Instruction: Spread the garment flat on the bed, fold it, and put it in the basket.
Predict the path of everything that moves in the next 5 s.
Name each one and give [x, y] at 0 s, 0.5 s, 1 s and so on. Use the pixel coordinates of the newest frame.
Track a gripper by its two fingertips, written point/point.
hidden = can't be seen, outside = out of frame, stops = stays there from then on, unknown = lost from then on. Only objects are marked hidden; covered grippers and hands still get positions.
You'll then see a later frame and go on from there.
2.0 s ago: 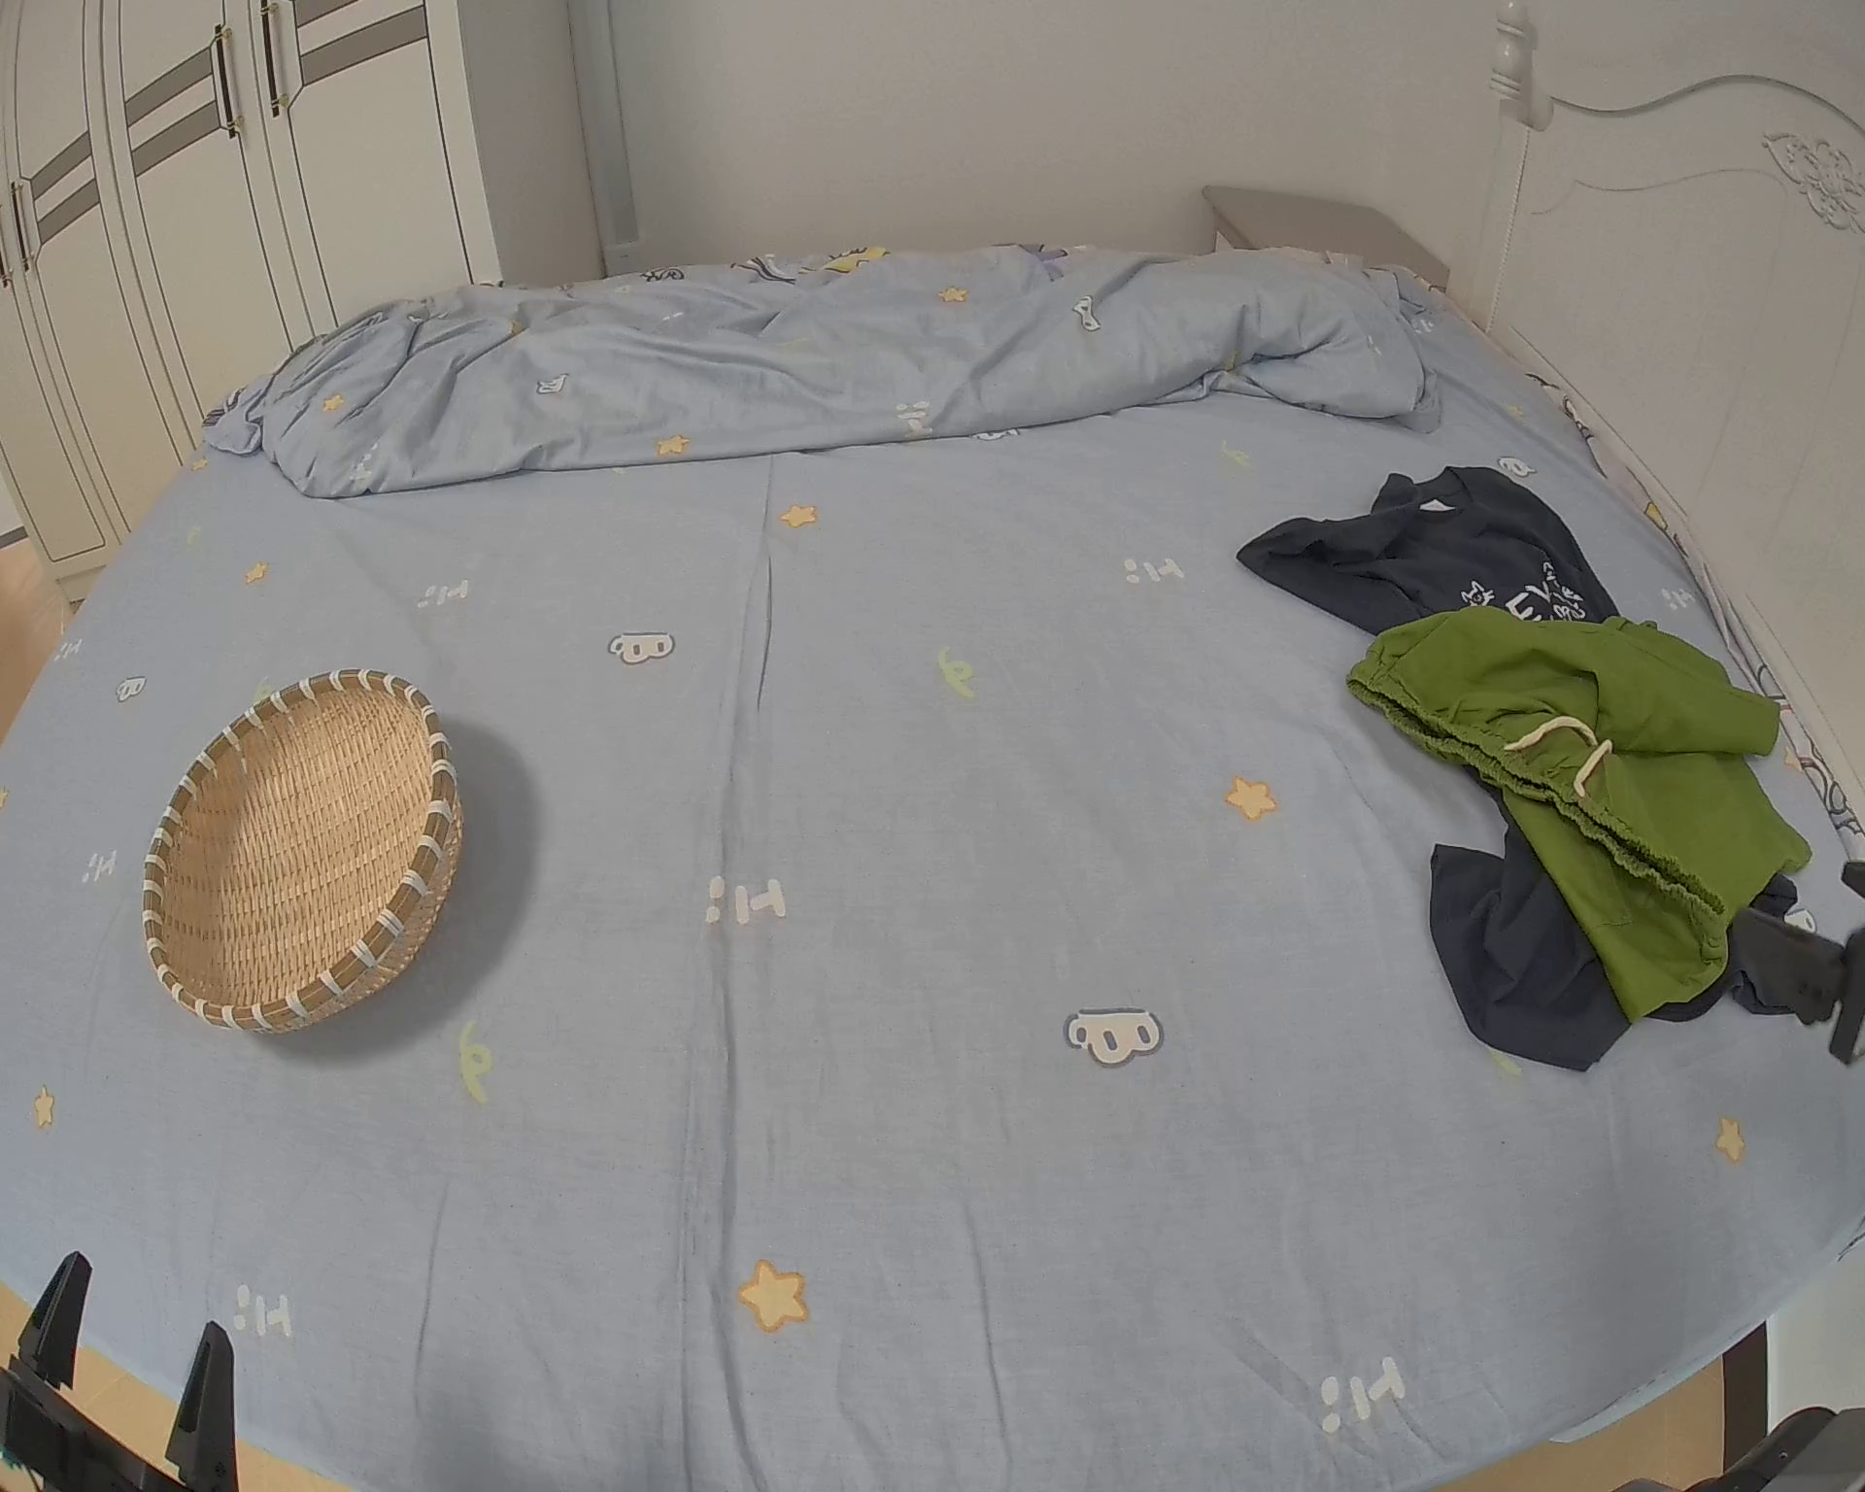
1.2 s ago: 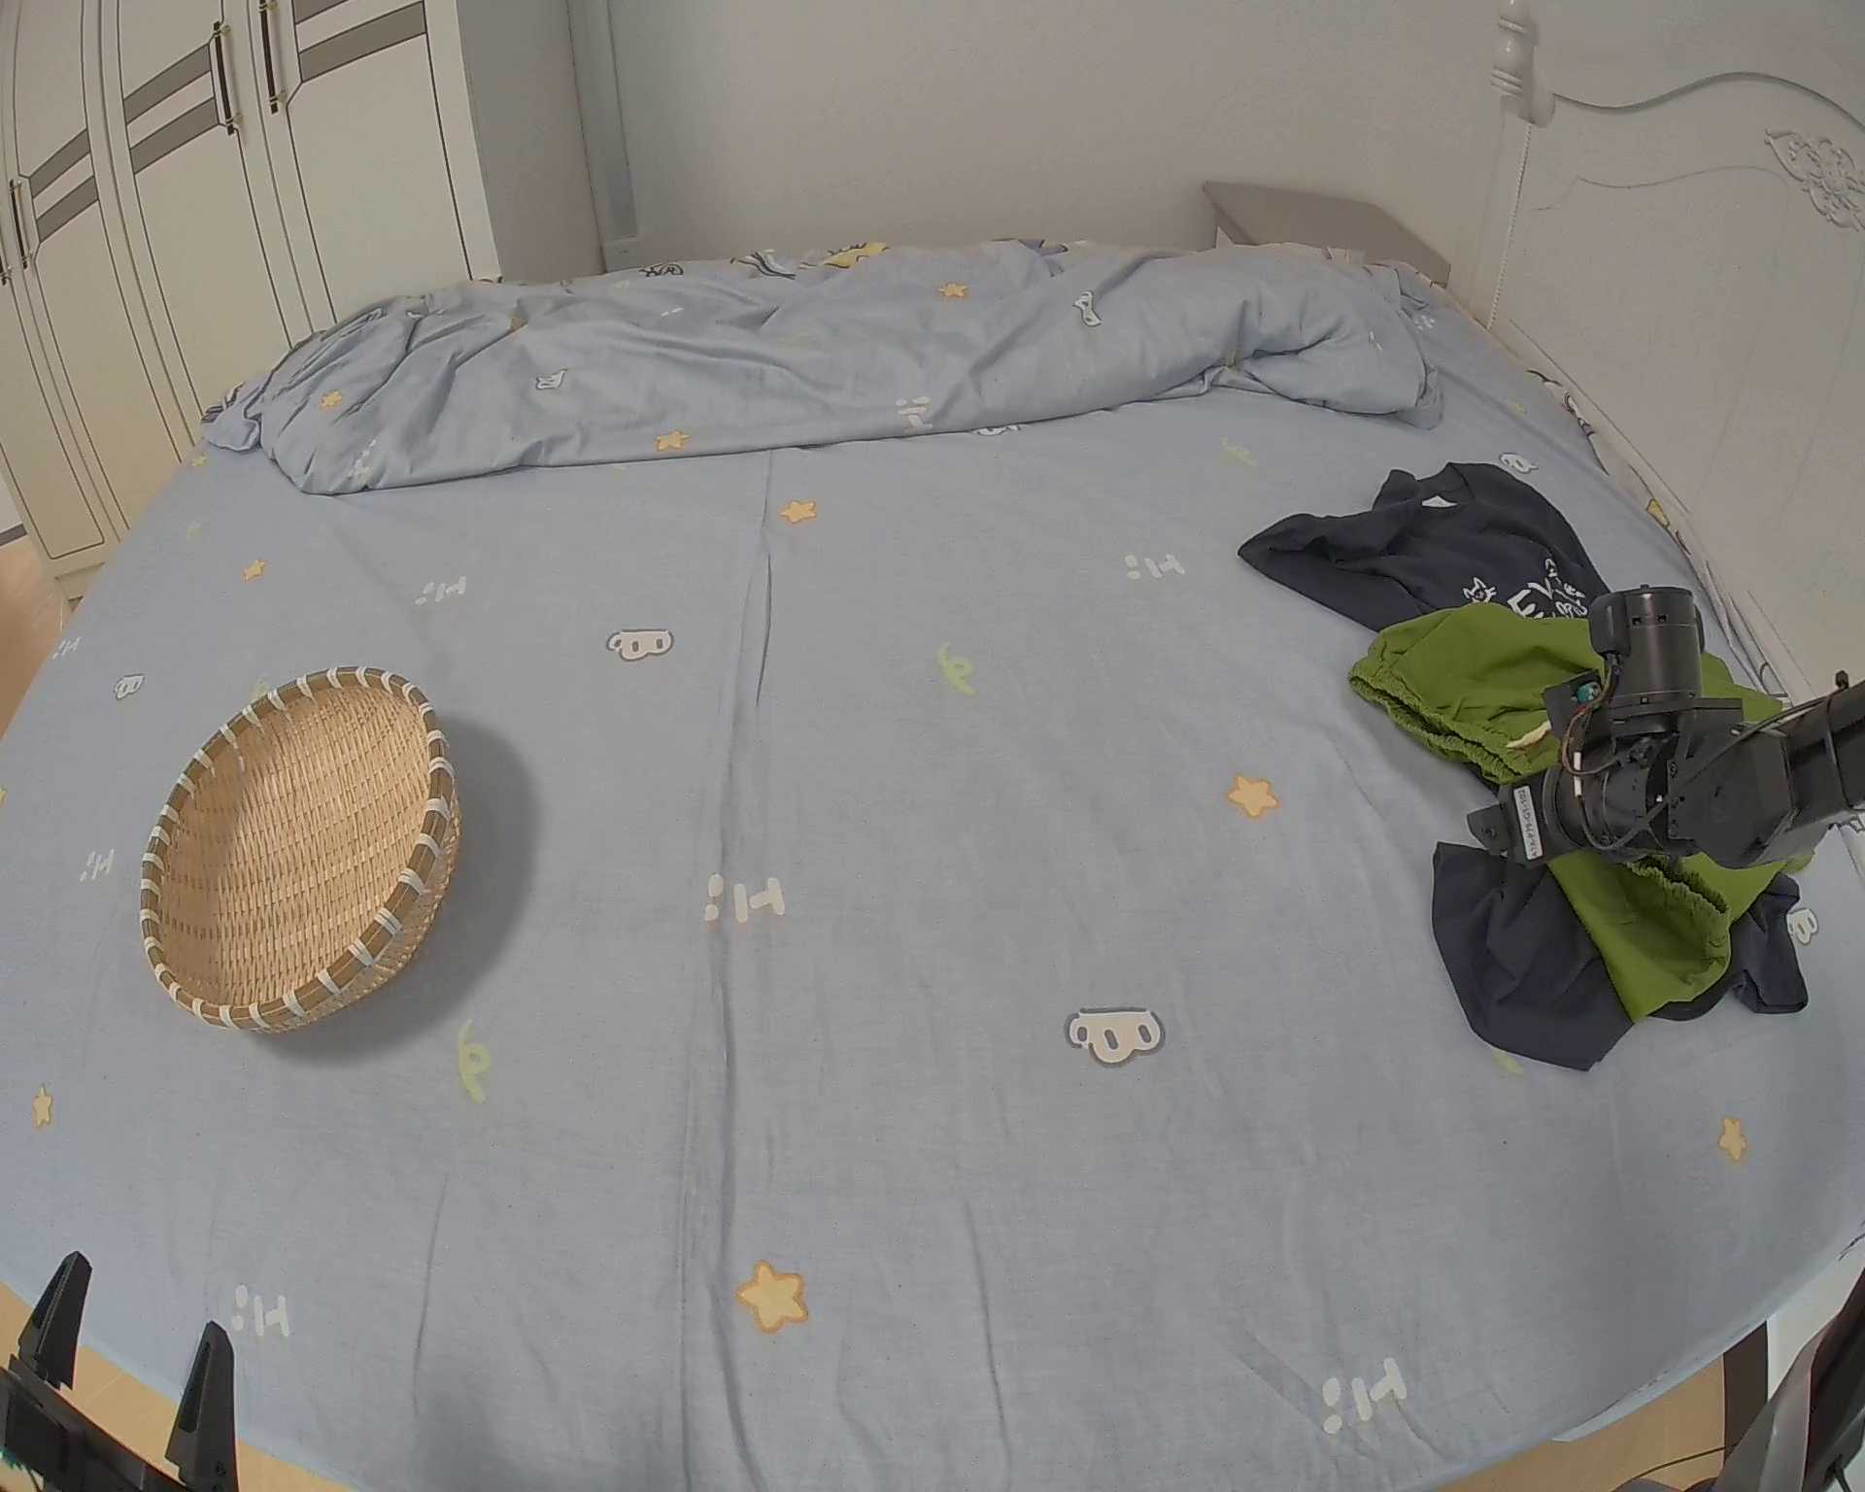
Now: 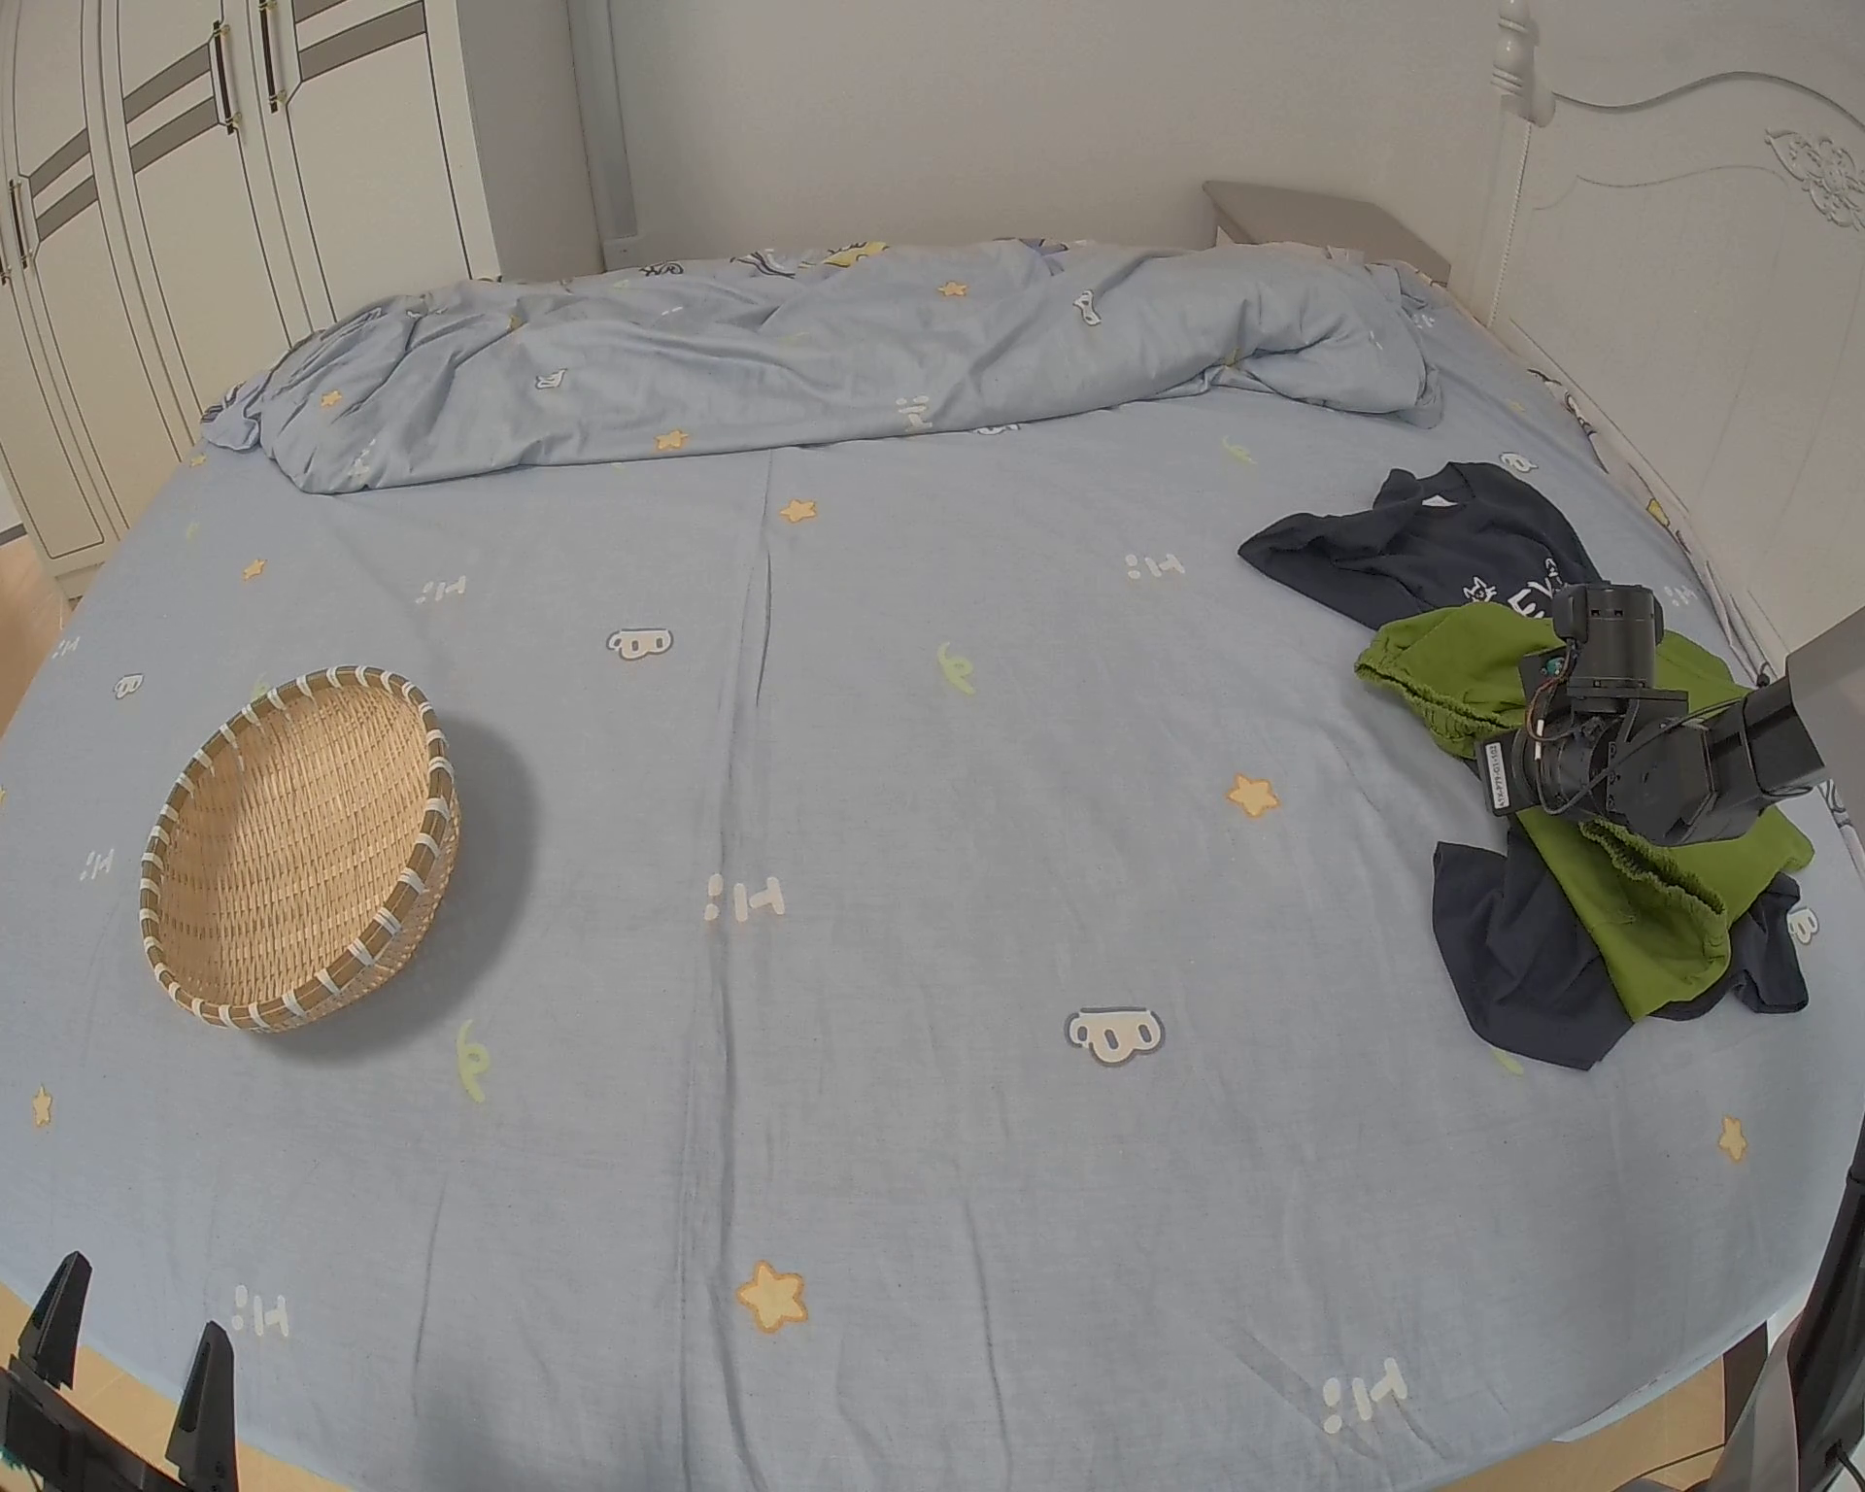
green drawstring shorts: [1606, 775] [1603, 772] [1582, 790] [1489, 880] [1239, 997] [1116, 1008] [1052, 1032] stops
robot's left gripper: [86, 1252]/[220, 1324] [86, 1252]/[220, 1324] [86, 1252]/[220, 1324] [86, 1252]/[220, 1324] [86, 1252]/[220, 1324] [86, 1252]/[220, 1324] [86, 1252]/[220, 1324] [86, 1252]/[220, 1325] [1, 1181]/[100, 1250] [125, 1092]/[185, 1142] [575, 1260]/[672, 1274]
robot's right gripper: [1509, 749]/[1522, 745] [1501, 731]/[1512, 729] [1415, 735]/[1425, 737] [1285, 833]/[1299, 833] [946, 832]/[963, 836] [833, 800]/[851, 806] [743, 873]/[912, 874] [879, 875]/[1047, 878] [1112, 858]/[1259, 874] [1242, 837]/[1376, 861] [1313, 855]/[1438, 880]

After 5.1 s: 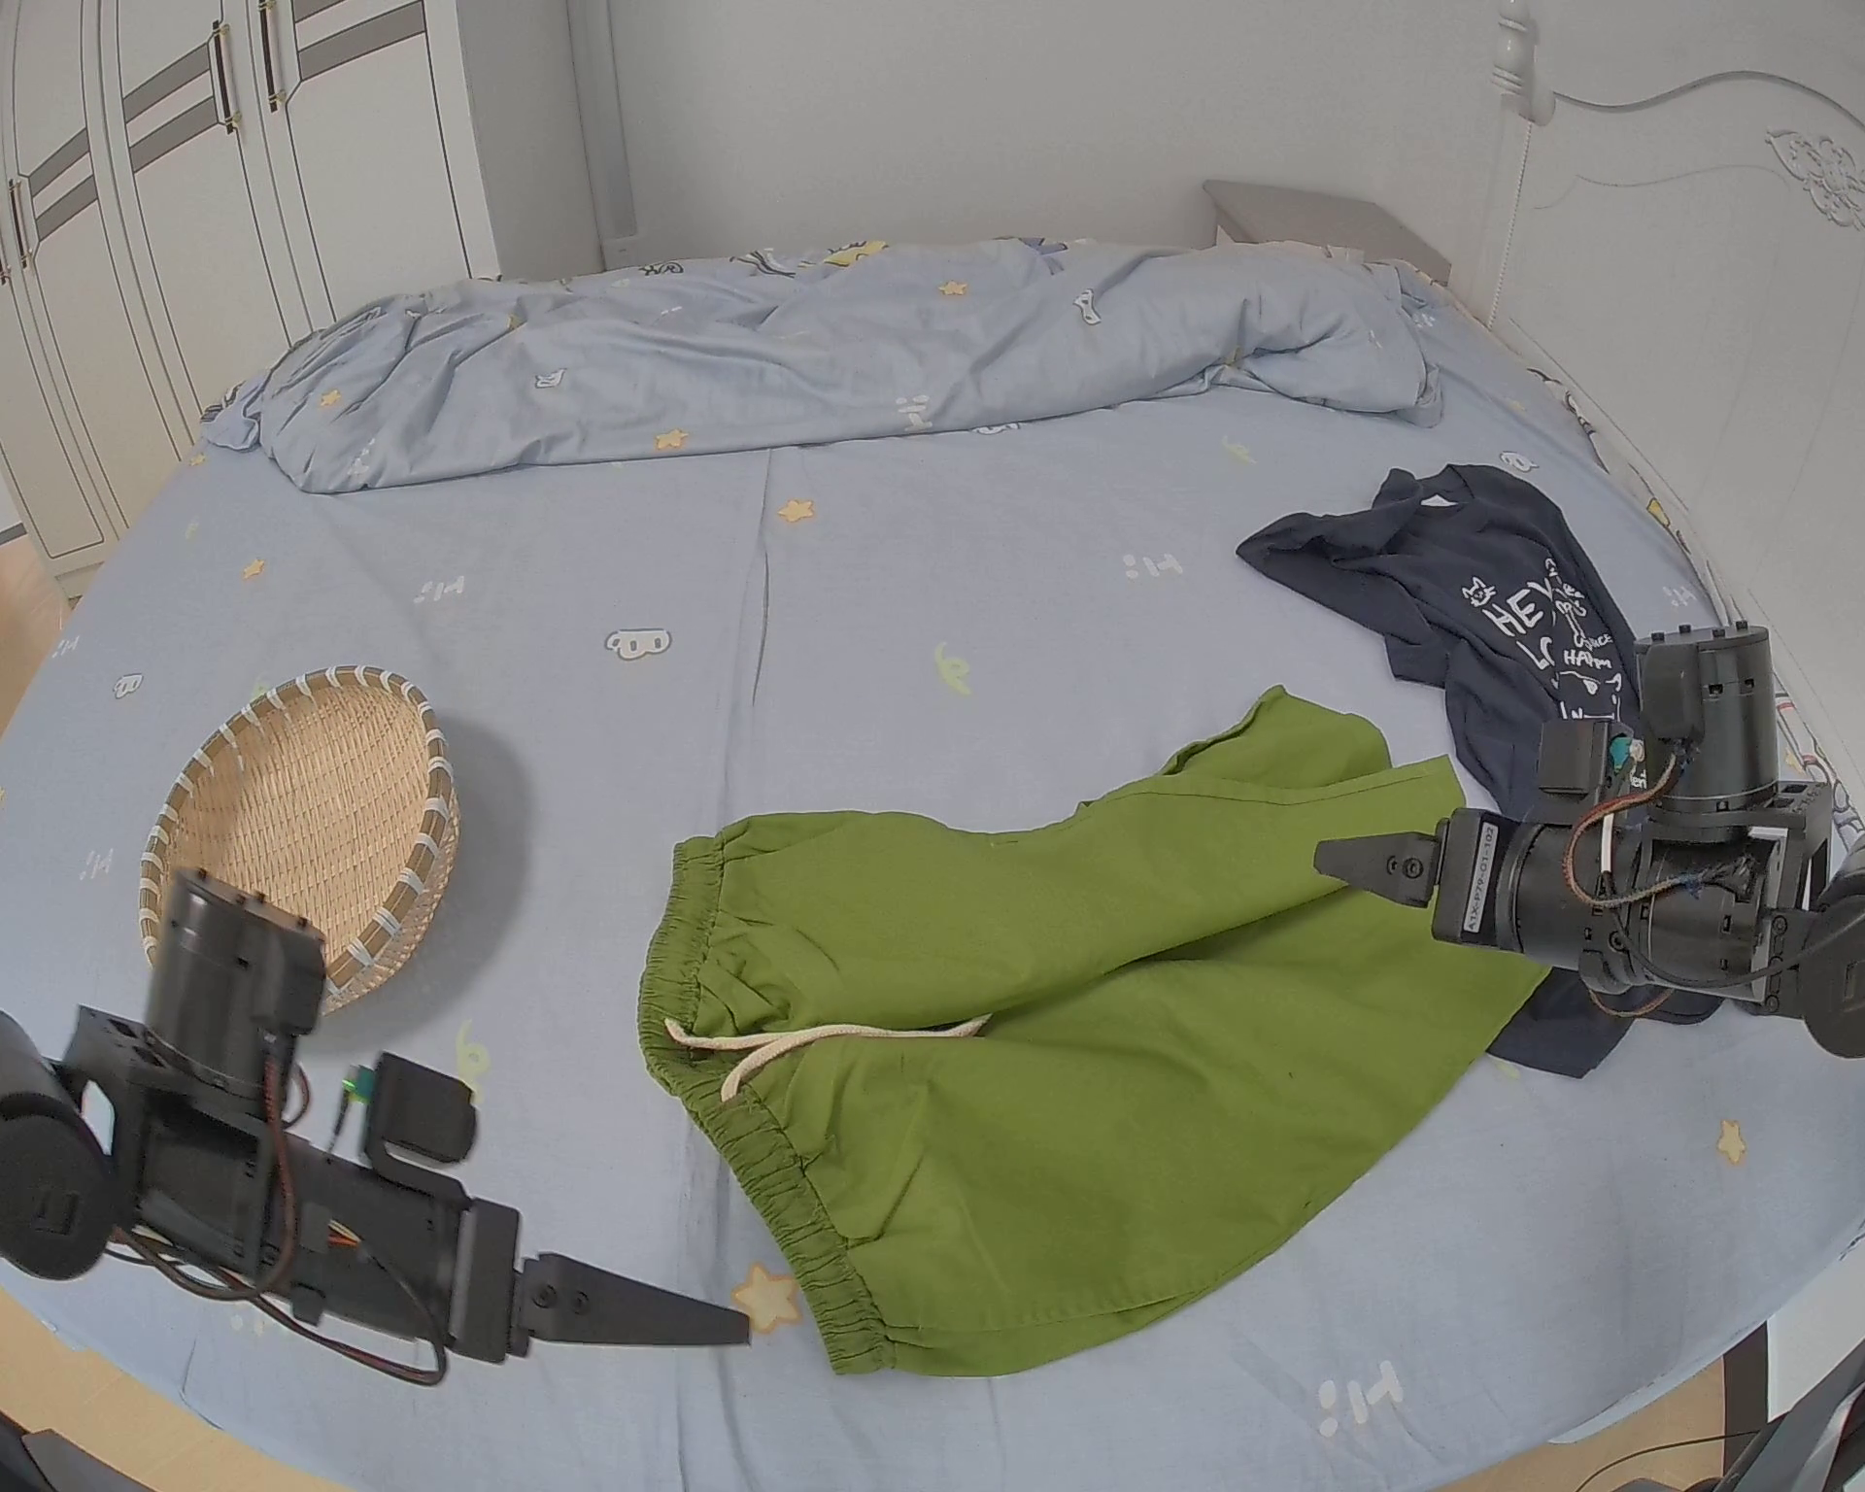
green drawstring shorts: [1064, 1032] [1064, 1032] [1064, 1032] [1064, 1032] [1064, 1032] [1060, 1034] [1036, 1043] [985, 1054] [927, 1061] stops
robot's left gripper: [636, 1307]/[736, 1322] [770, 1364]/[880, 1378] [803, 1353]/[913, 1361] [832, 1336]/[944, 1336] [831, 1317]/[943, 1315] [867, 1326]/[877, 1326] [764, 1325]/[773, 1324] [522, 1279]/[530, 1278] [468, 1242]/[476, 1240] stops
robot's right gripper: [1321, 857]/[1446, 883] [1335, 866]/[1458, 891] [1335, 877]/[1458, 900] [1335, 883]/[1459, 905] [1336, 883]/[1459, 905] [1336, 885]/[1460, 907] [1335, 898]/[1459, 915] [1383, 981]/[1493, 1000] [1388, 1138]/[1474, 1160] [1360, 1186]/[1436, 1211] [1339, 1179]/[1413, 1205]

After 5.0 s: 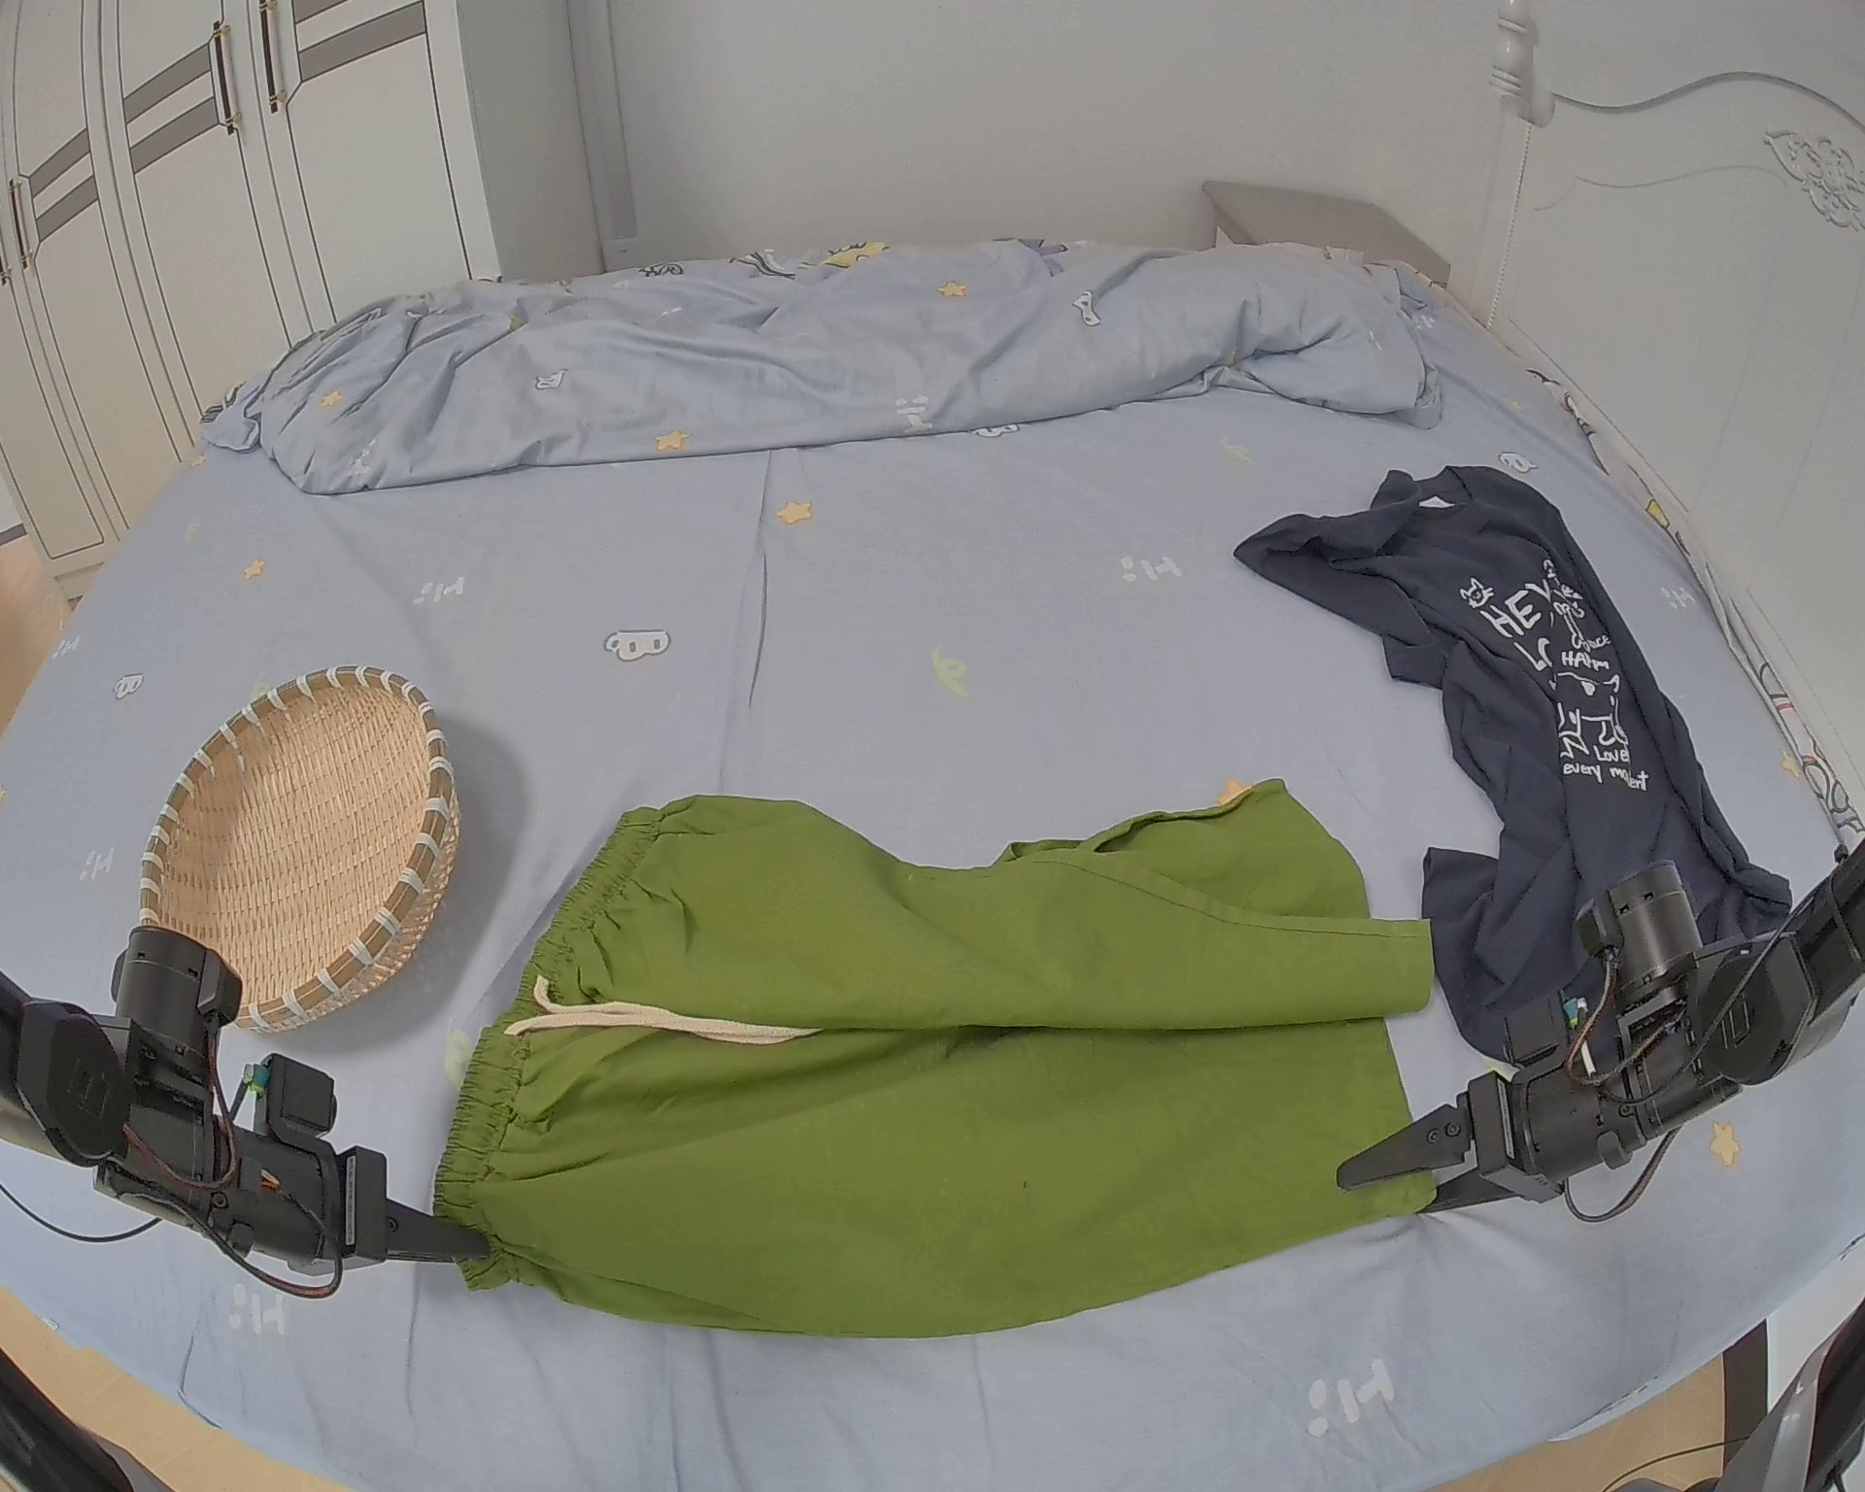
green drawstring shorts: [927, 1061] [930, 1058] [935, 1096] [948, 1178] [955, 1203] stops
robot's left gripper: [476, 1245]/[483, 1244] [476, 1246]/[483, 1245] [472, 1299]/[480, 1298] [464, 1384]/[471, 1384] [454, 1398]/[493, 1393] [389, 1338]/[475, 1324] [340, 1005]/[440, 937] [509, 867]/[617, 806] [598, 926]/[704, 876] [656, 931]/[683, 919] [643, 901]/[653, 896]
robot's right gripper: [1339, 1179]/[1413, 1205] [1385, 1191]/[1392, 1194] [1427, 1230]/[1434, 1232] [1463, 1357]/[1471, 1355] [1432, 1383]/[1485, 1368] [1443, 1324]/[1520, 1298] [1501, 1008]/[1573, 1000] [1482, 937]/[1556, 937] [1470, 955]/[1545, 955] [1467, 960]/[1542, 959] [1471, 1031]/[1546, 1028]

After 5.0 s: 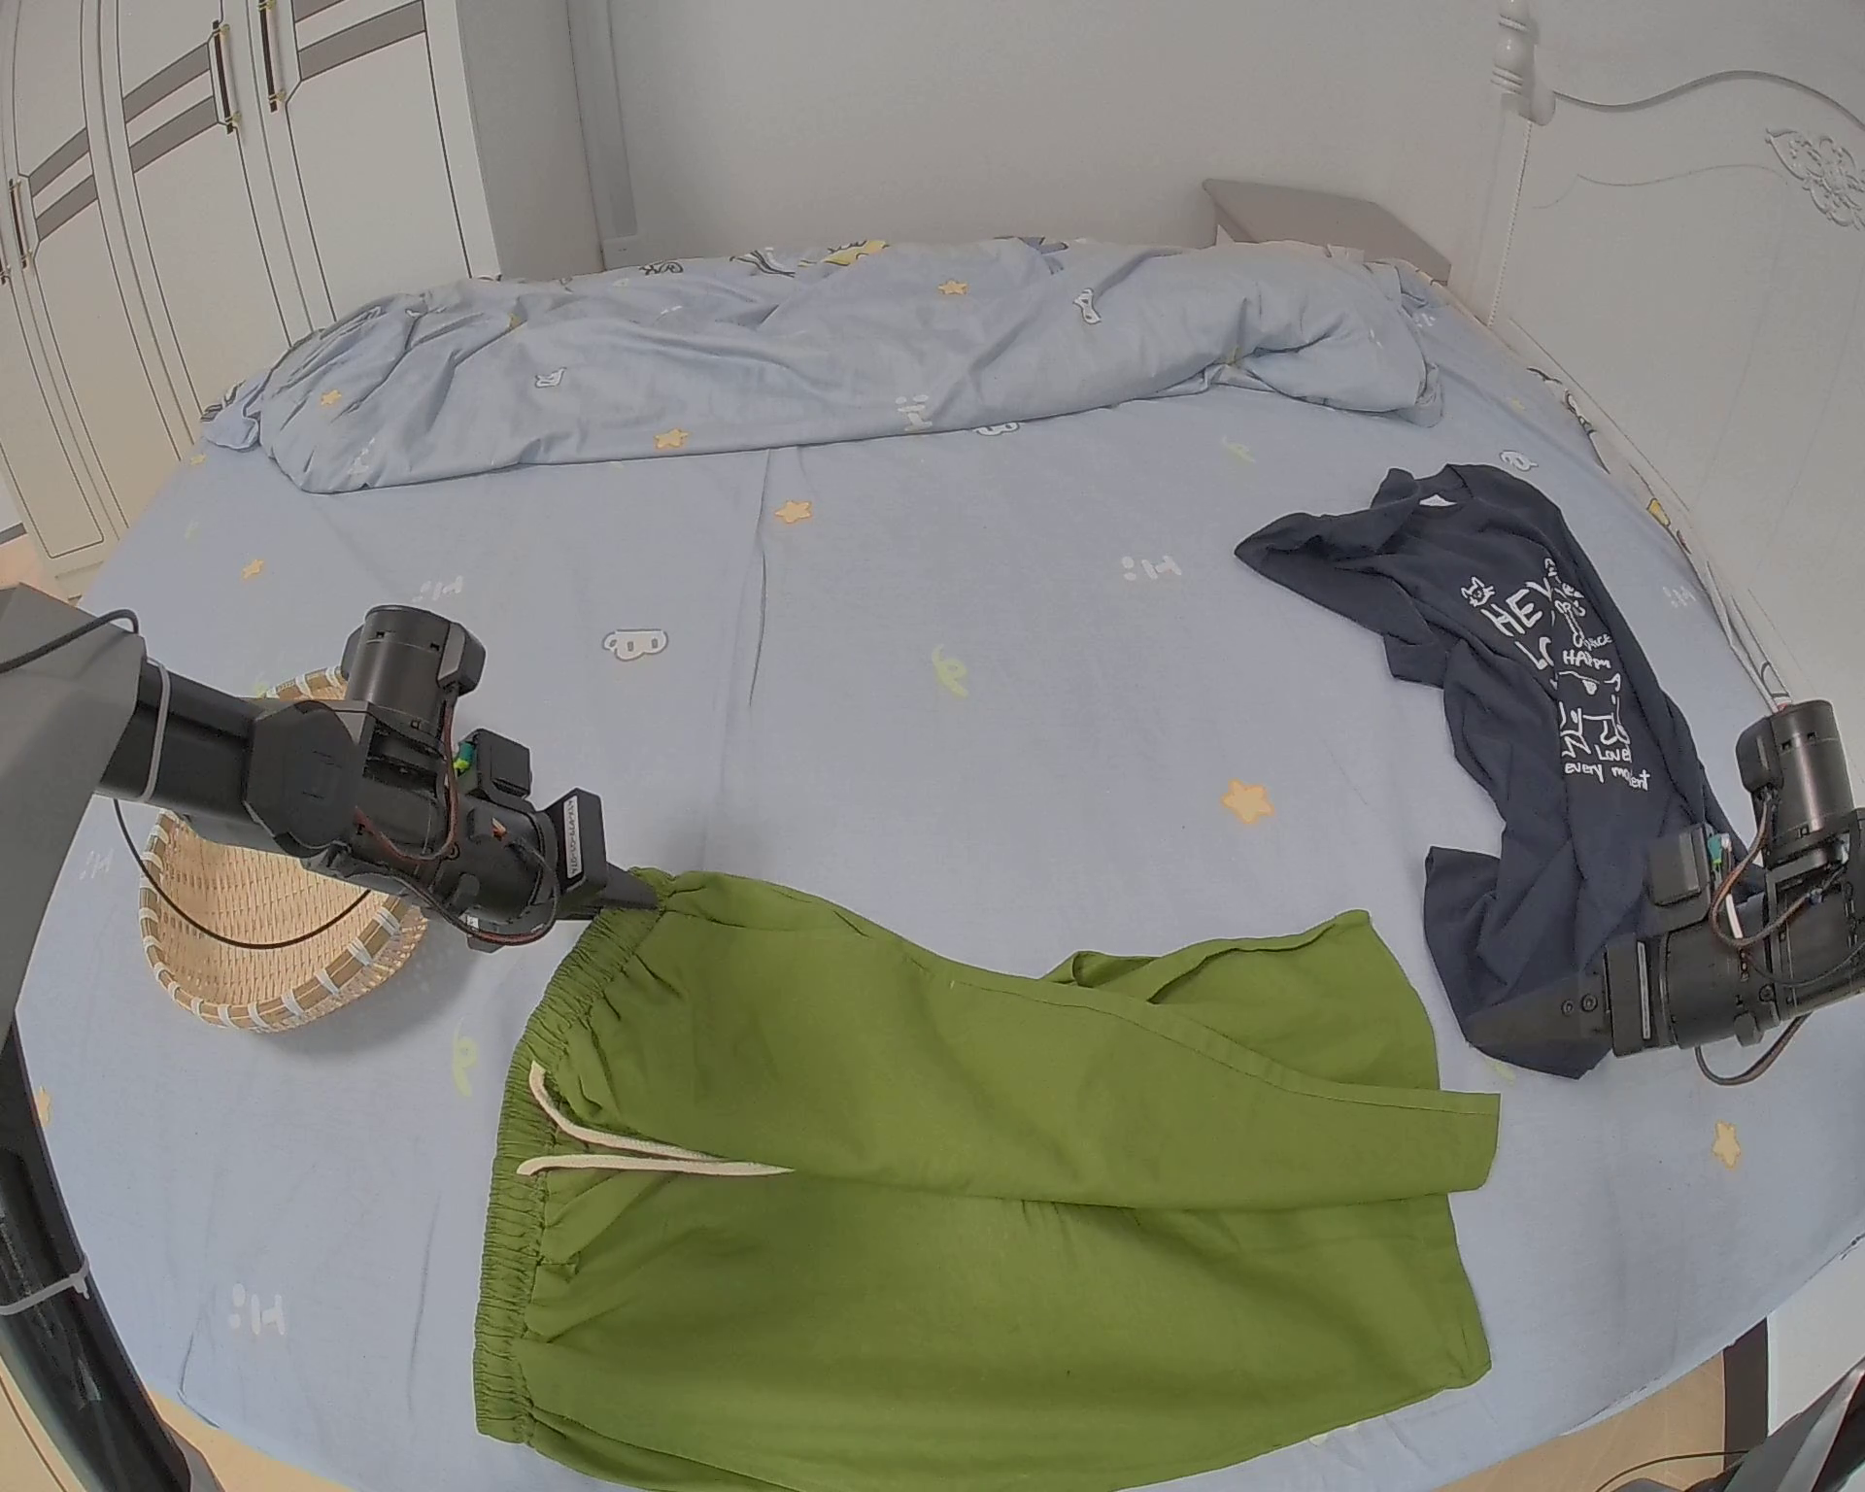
green drawstring shorts: [956, 1206] [953, 1204] [953, 1203] [953, 1203] [953, 1203] [953, 1183] [970, 1122] [968, 1101] [966, 1079] [966, 1065] [971, 1062]
robot's left gripper: [643, 901]/[653, 896] [637, 892]/[647, 887] [638, 893]/[648, 888] [638, 892]/[649, 887] [634, 889]/[645, 884] [594, 866]/[603, 861] [539, 811]/[549, 805] [497, 775]/[506, 769] [502, 773]/[511, 768] [503, 787]/[511, 783] [503, 789]/[511, 784]
robot's right gripper: [1471, 1031]/[1546, 1028] [1453, 1119]/[1530, 1113] [1423, 1127]/[1502, 1121] [1418, 1128]/[1484, 1123] [1449, 1128]/[1455, 1128] [1464, 1012]/[1470, 1012] [1430, 804]/[1439, 803] [1344, 704]/[1353, 704] [1309, 664]/[1318, 664] [1293, 626]/[1302, 626] [1313, 627]/[1325, 626]

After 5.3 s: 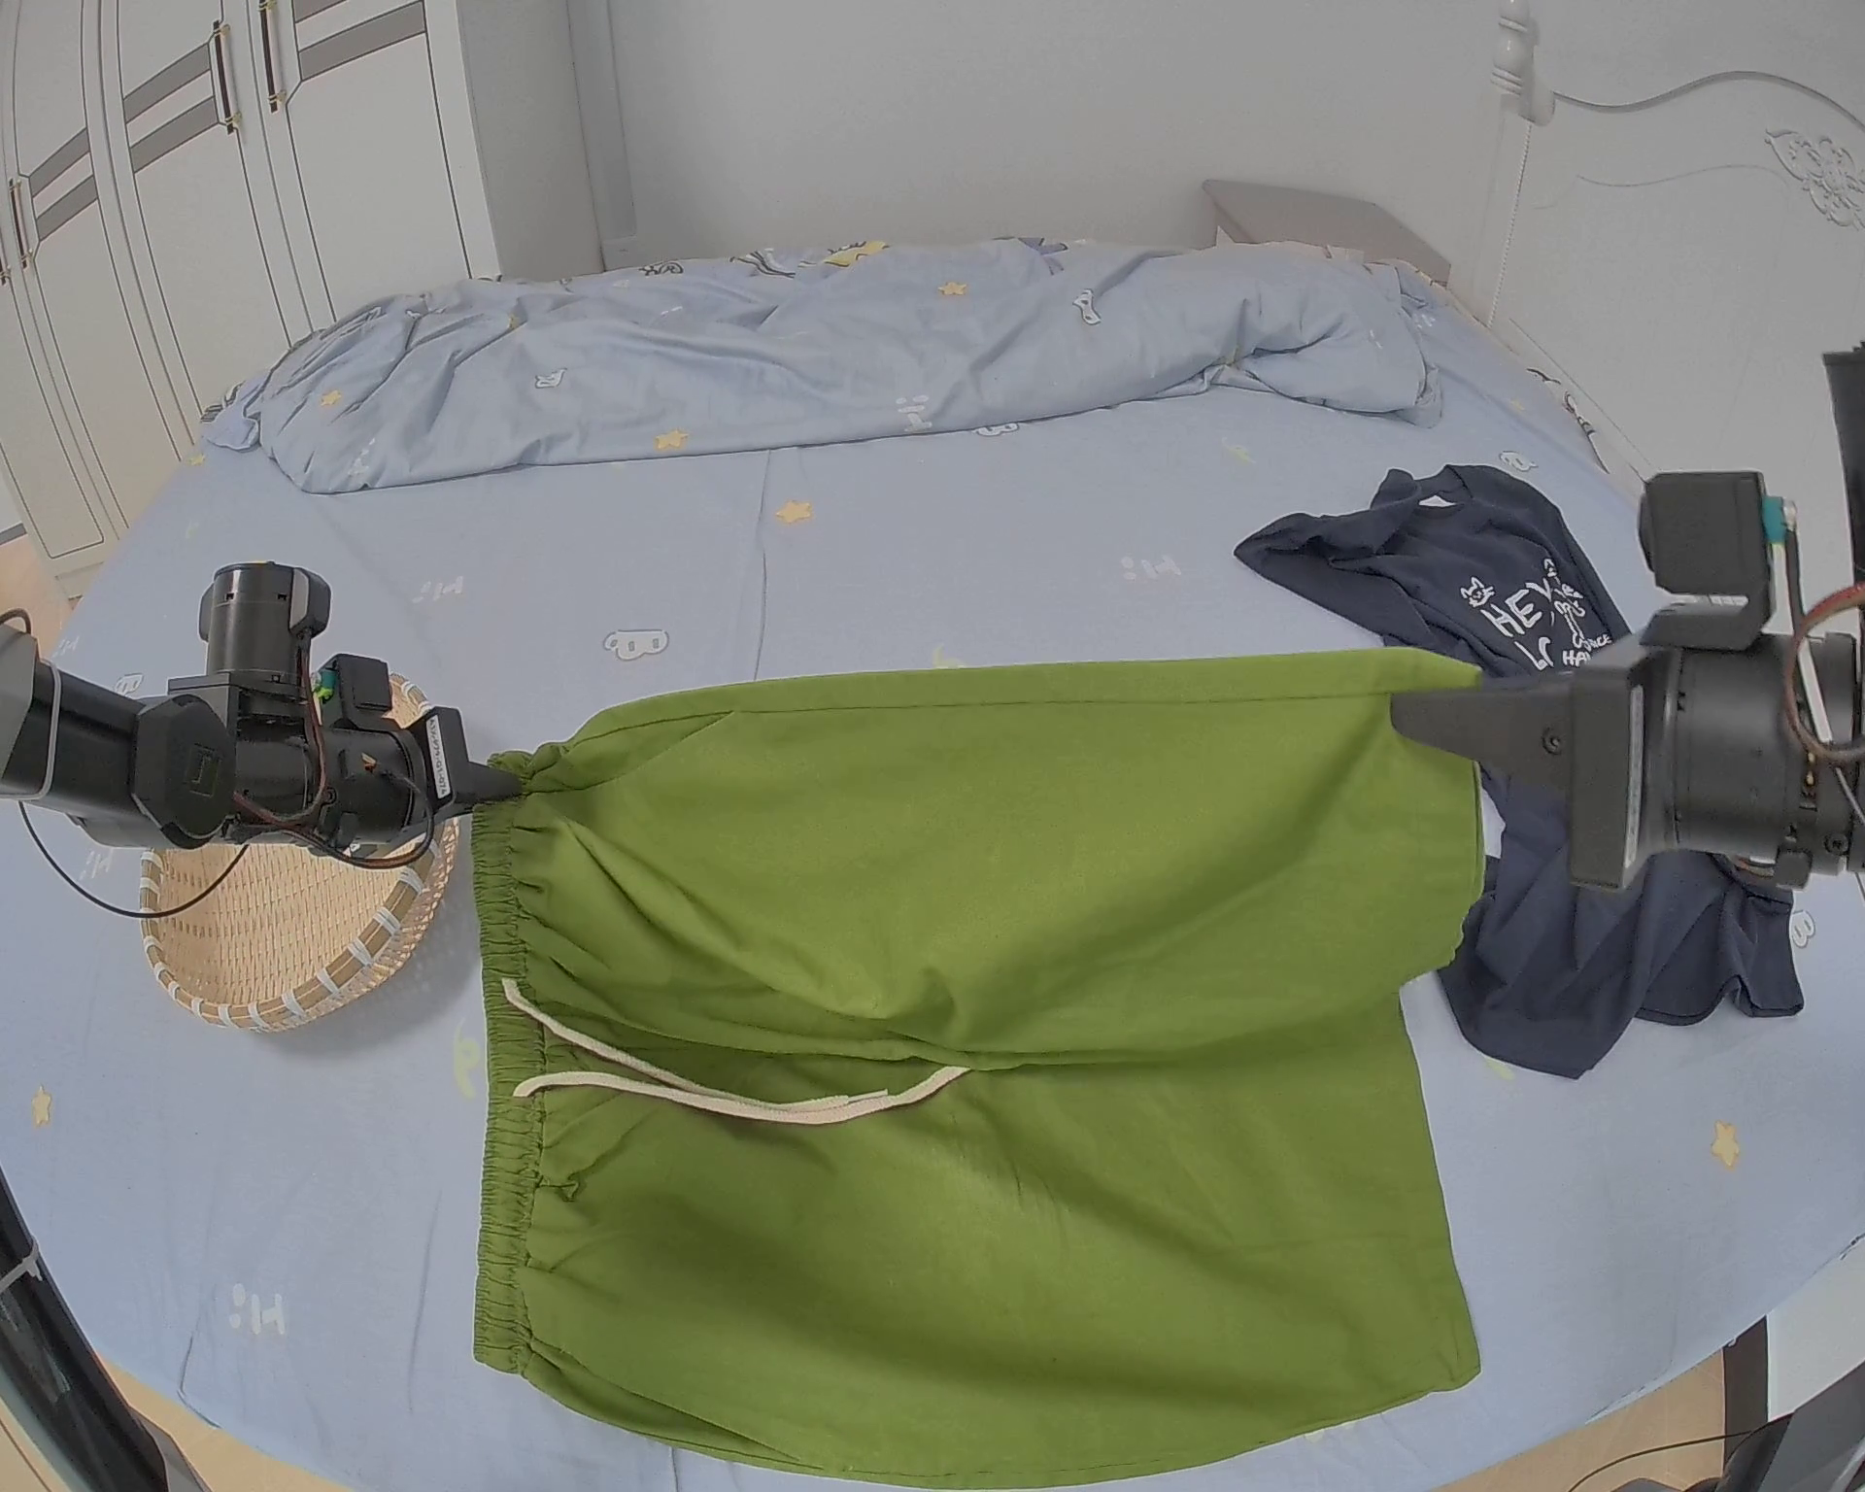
green drawstring shorts: [973, 1061] [970, 1066] [967, 1066] [963, 1046] [960, 1027] [959, 1025] [959, 1028] [959, 1047] stops
wicker basket: [300, 848] [300, 848] [300, 848] [300, 848] [300, 848] [300, 848] [300, 848] [268, 855] stops
robot's left gripper: [504, 789]/[512, 784] [503, 784]/[511, 780] [508, 772]/[517, 768] [511, 736]/[520, 733] [519, 738]/[528, 735] [523, 745]/[532, 741] [525, 747]/[534, 743] [502, 762]/[600, 730] [498, 766]/[597, 725] [468, 989]/[549, 926] [466, 1286]/[532, 1239]
robot's right gripper: [1401, 711]/[1411, 706] [1424, 717]/[1434, 716] [1321, 633]/[1331, 633] [1303, 614]/[1313, 614] [1288, 614]/[1297, 614] [1286, 604]/[1295, 603] [1282, 615]/[1291, 614] [1215, 630]/[1329, 617] [1229, 630]/[1345, 624] [1299, 850]/[1415, 848] [1384, 978]/[1495, 978]

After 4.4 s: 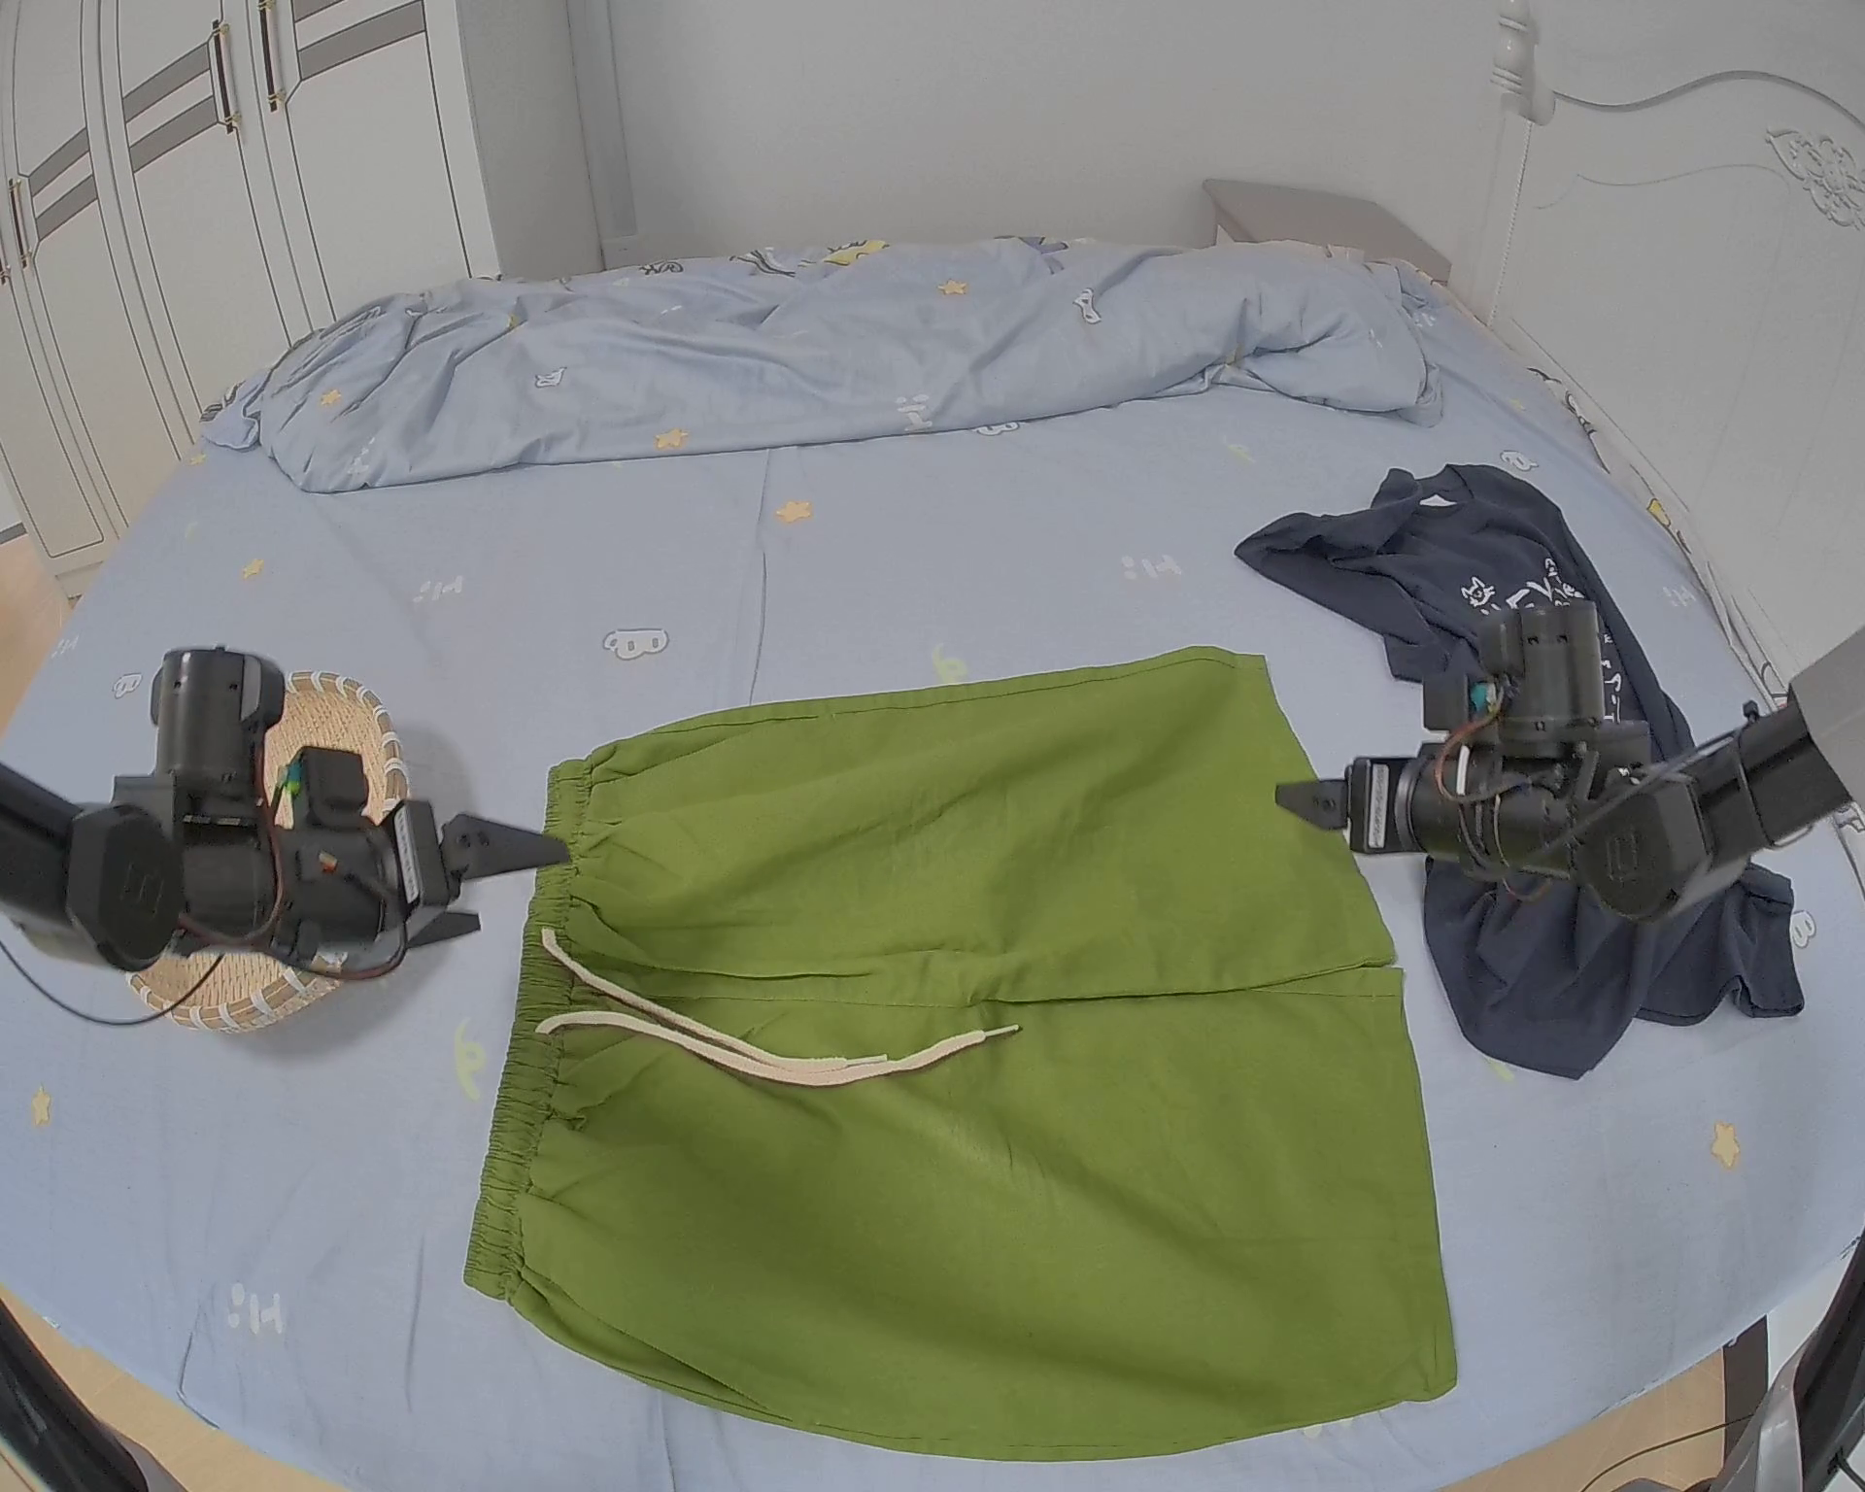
green drawstring shorts: [959, 1052] [959, 1052] [959, 1052] [959, 1052] [957, 1057] [953, 1067] [954, 1069] [956, 1069] [956, 1069] [958, 1081] [965, 1110]
robot's left gripper: [476, 914]/[562, 854] [465, 1267]/[530, 1215] [471, 1313]/[538, 1266] [507, 1271]/[573, 1231] [523, 1266]/[529, 1263] [485, 1307]/[491, 1303] [492, 1308]/[498, 1304] [503, 1313]/[509, 1309] [503, 1314]/[509, 1310] [499, 1316]/[505, 1312] [477, 1373]/[484, 1369]
robot's right gripper: [1282, 795]/[1398, 793] [1371, 977]/[1483, 977] [1396, 973]/[1506, 973] [1396, 977]/[1506, 977] [1396, 978]/[1507, 978] [1392, 1105]/[1498, 1089] [1374, 1327]/[1465, 1303] [1352, 1396]/[1435, 1376] [1357, 1377]/[1437, 1366] [1422, 1356]/[1427, 1356] [1449, 1428]/[1454, 1426]

